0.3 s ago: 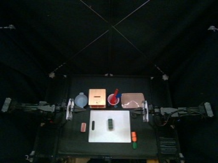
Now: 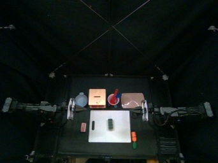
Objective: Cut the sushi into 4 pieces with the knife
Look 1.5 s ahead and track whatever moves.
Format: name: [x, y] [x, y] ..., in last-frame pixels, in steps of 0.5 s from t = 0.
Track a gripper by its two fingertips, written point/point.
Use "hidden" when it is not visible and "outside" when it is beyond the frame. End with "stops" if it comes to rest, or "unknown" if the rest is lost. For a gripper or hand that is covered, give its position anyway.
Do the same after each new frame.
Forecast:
right gripper: [129, 110]/[129, 111] [122, 91]/[123, 93] [118, 90]/[121, 92] [115, 90]/[119, 91]

